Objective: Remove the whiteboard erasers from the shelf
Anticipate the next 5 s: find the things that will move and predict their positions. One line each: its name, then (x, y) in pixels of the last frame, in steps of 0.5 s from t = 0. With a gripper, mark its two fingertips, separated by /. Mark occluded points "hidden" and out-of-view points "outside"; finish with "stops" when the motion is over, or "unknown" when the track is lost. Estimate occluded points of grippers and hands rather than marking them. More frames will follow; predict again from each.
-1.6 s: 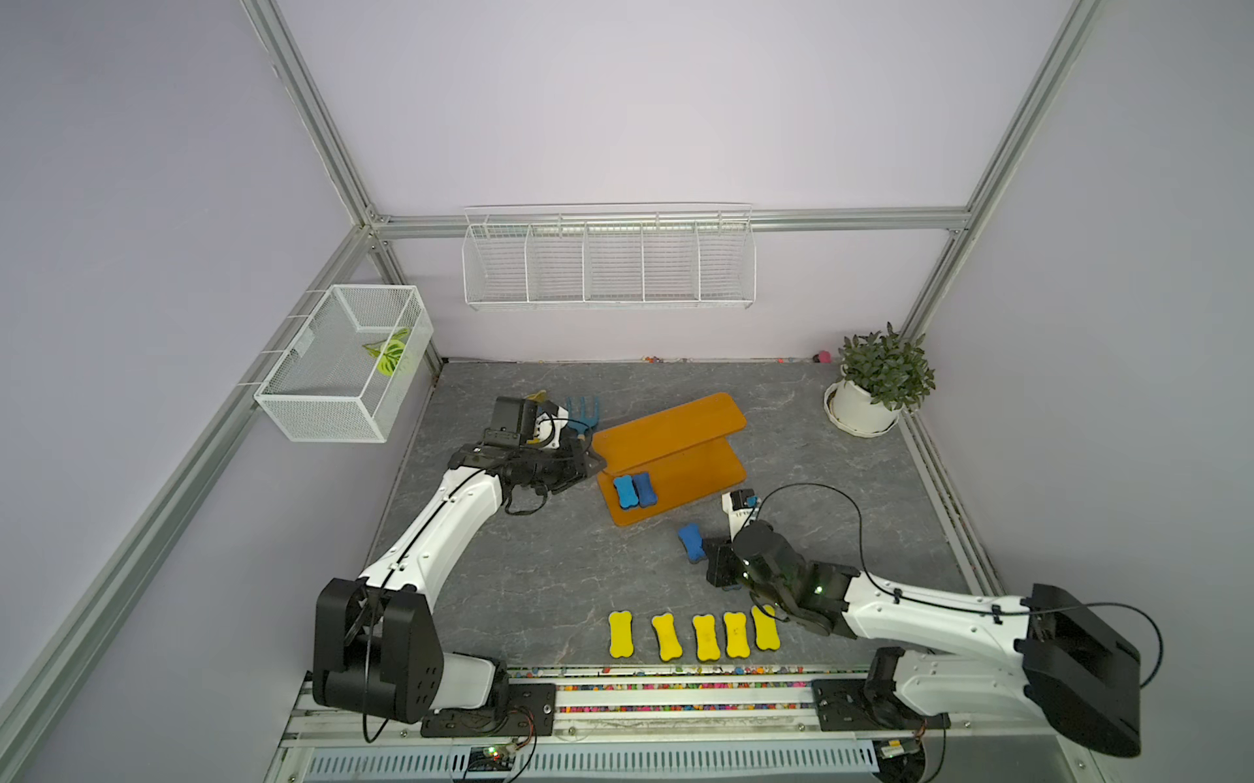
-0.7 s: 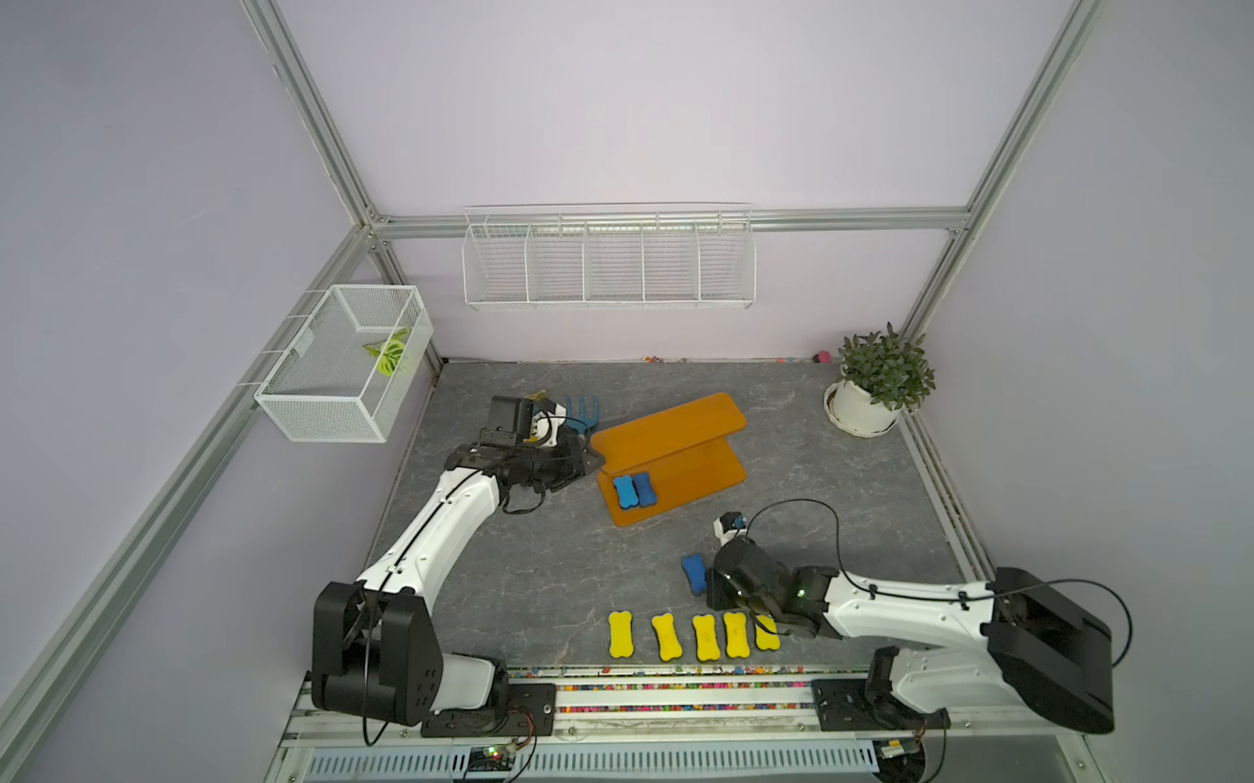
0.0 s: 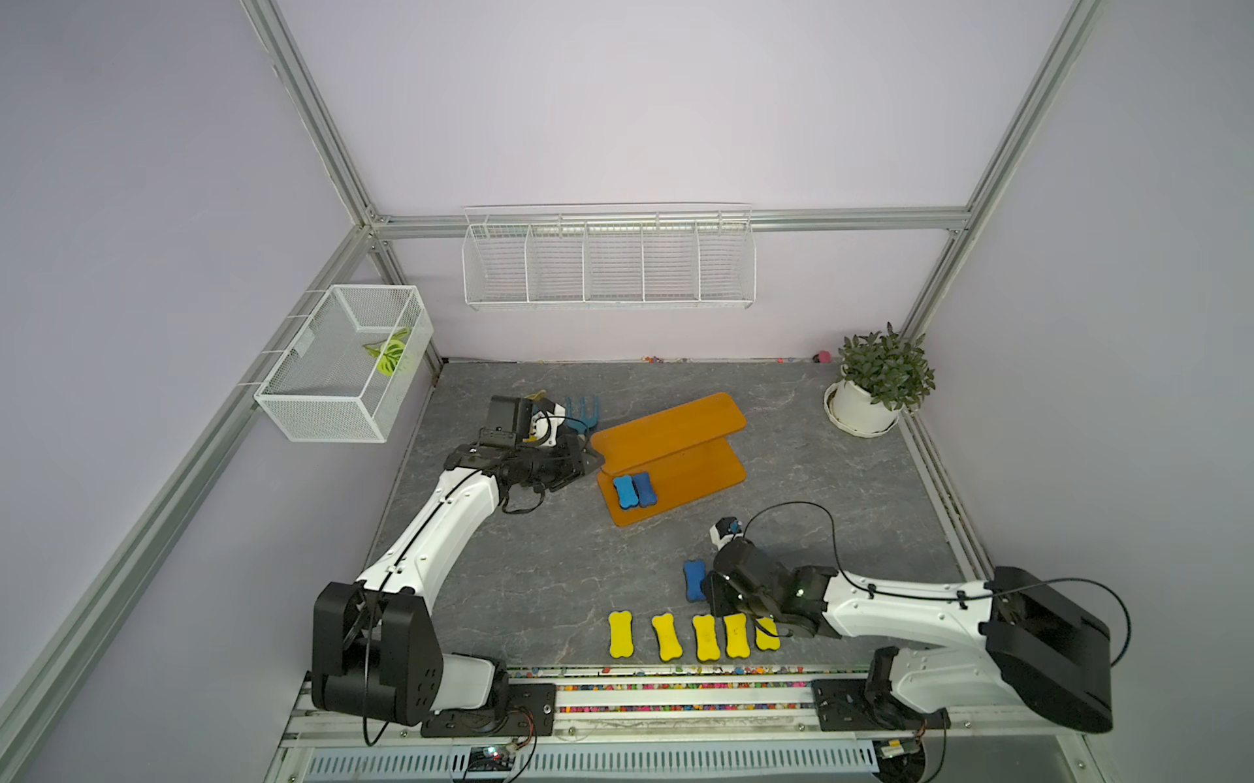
right gripper: (705, 587)/(703, 576) (692, 554)/(694, 543) (679, 521)/(686, 510) (668, 510)/(676, 499) (659, 503)/(667, 493) (656, 501)/(664, 491) stops

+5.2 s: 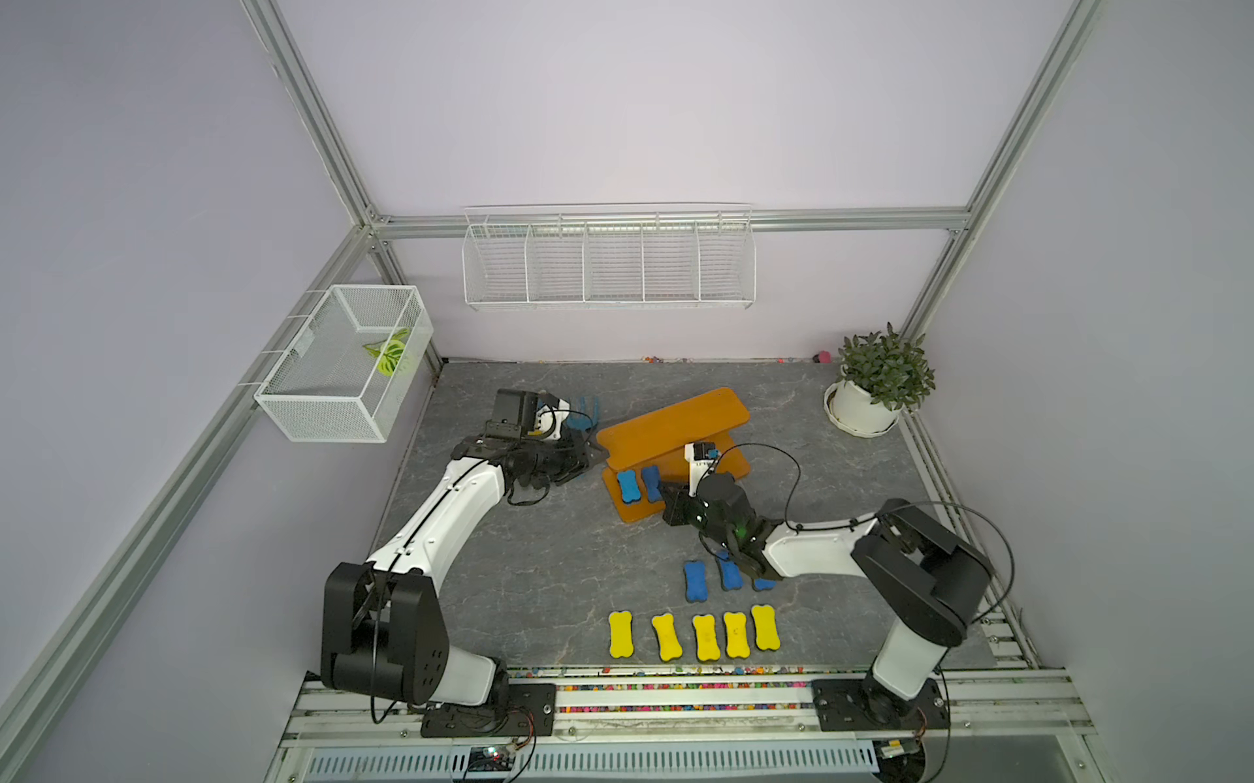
dark blue eraser: (652, 484) (656, 516) (659, 549) (662, 578) stops
right gripper: (656, 493)/(662, 484) (662, 525)/(664, 515) (667, 557)/(666, 546) (672, 586)/(668, 575) (671, 590)/(667, 579) (668, 592)/(665, 581) (667, 592)/(665, 579) (666, 590)/(664, 576) (662, 586)/(660, 571) (656, 574)/(655, 559) (643, 530)/(650, 517)

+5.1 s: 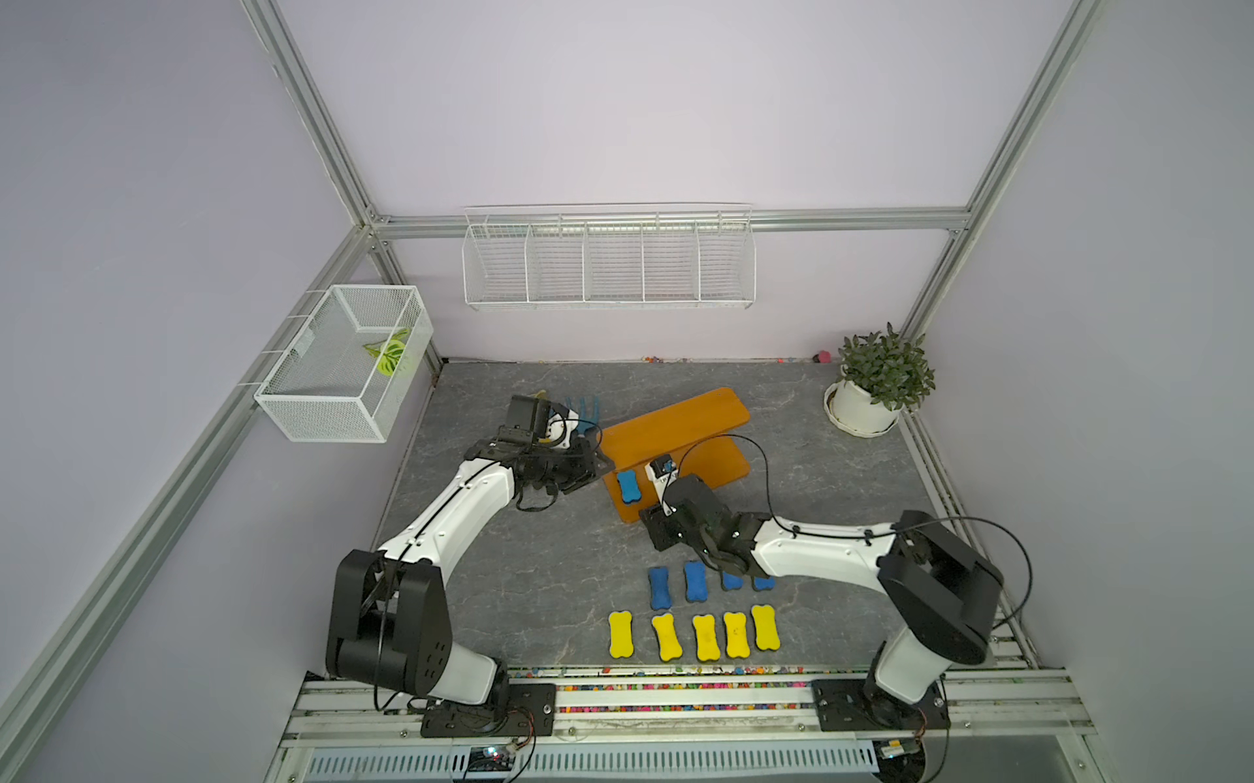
left gripper: (611, 468)/(602, 454) (584, 466)/(578, 452) (578, 466)/(572, 452) (581, 466)/(574, 452) (583, 465)/(575, 452) (585, 465)/(577, 451) (588, 462)/(580, 448) (600, 452)/(594, 440) (617, 454)/(605, 442) stops
right gripper: (641, 521)/(649, 509) (627, 511)/(637, 503) (615, 499)/(627, 491) (619, 496)/(630, 490) (626, 490)/(636, 483) (635, 481)/(644, 471) (641, 472)/(651, 462) (656, 493)/(664, 484) (668, 474)/(674, 464) (661, 468)/(667, 458) (653, 472)/(657, 461)

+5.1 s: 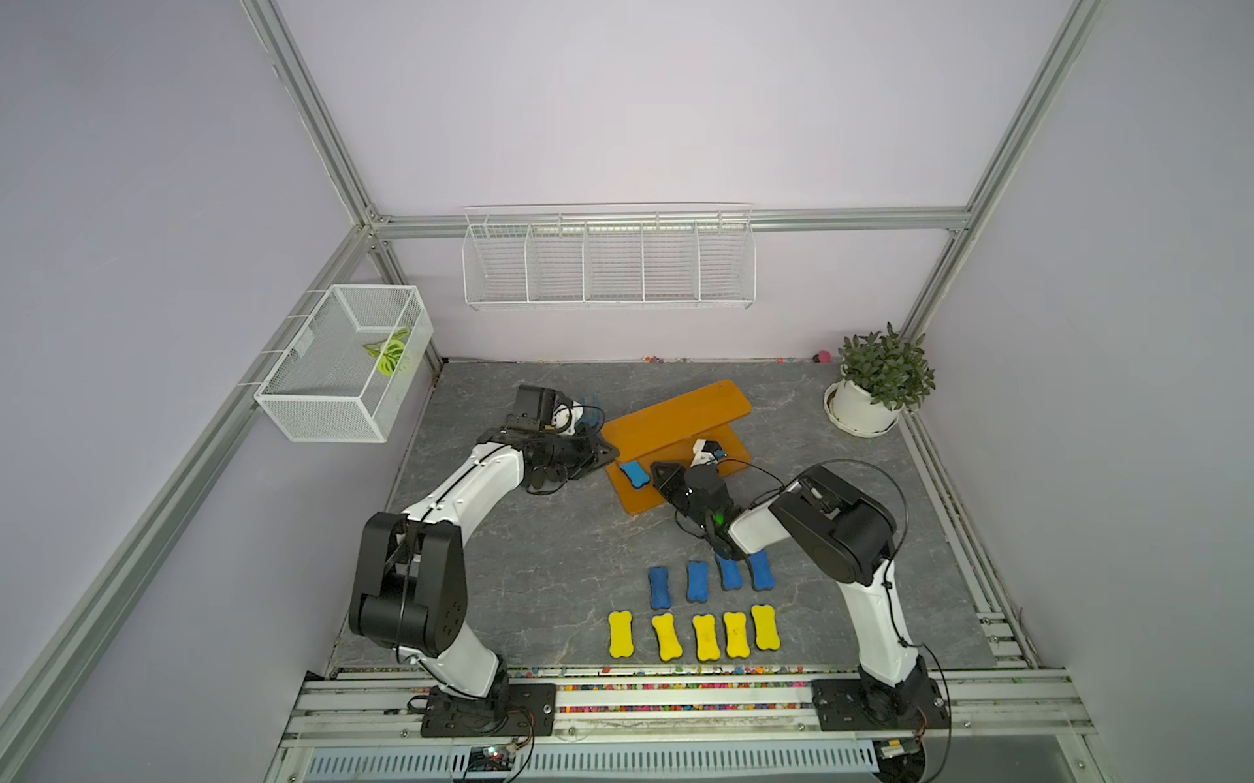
light blue eraser: (635, 474) (633, 474) (629, 480) (629, 485) (629, 491) (632, 504) (635, 540) (633, 529) (641, 515) stops
orange two-tier shelf: (676, 446) (676, 446) (676, 446) (676, 446) (676, 446) (676, 445) (675, 470) (677, 470) (679, 472) (684, 467) (694, 456)
left gripper: (619, 456)/(607, 444) (619, 456)/(607, 444) (619, 456)/(607, 444) (619, 456)/(607, 444) (619, 456)/(607, 444) (609, 450)/(599, 438) (596, 464)/(588, 451) (599, 487)/(591, 473) (618, 484)/(609, 471) (630, 473)/(620, 459) (632, 454)/(621, 442)
right gripper: (651, 474)/(654, 462) (639, 474)/(641, 462) (635, 482)/(635, 468) (635, 488)/(635, 476) (635, 495)/(635, 484) (640, 508)/(640, 497) (642, 544)/(642, 532) (641, 533)/(641, 521) (649, 519)/(649, 507) stops

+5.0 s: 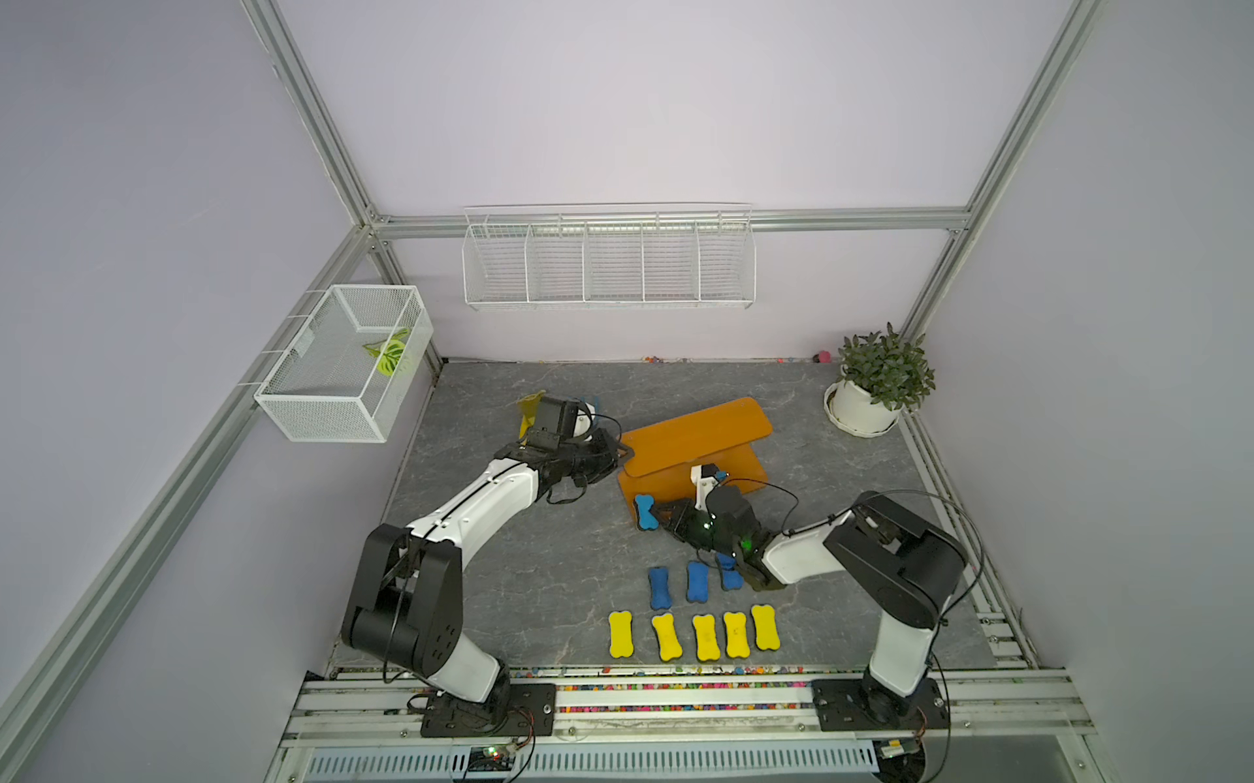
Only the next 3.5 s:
light blue eraser: (645, 511) (638, 532) (623, 562) (622, 576) stops
left gripper: (633, 456)/(621, 444) (617, 445)/(607, 432) (597, 452)/(589, 439) (587, 458)/(579, 444) (581, 468)/(572, 456) (550, 491)/(537, 485) (539, 488)/(527, 484) (533, 484)/(521, 480)
right gripper: (652, 517)/(654, 505) (646, 537)/(646, 525) (629, 567)/(629, 554) (624, 579)/(622, 566) (658, 554)/(657, 539) (800, 515)/(809, 503) (809, 487)/(818, 476) (809, 468)/(819, 456)

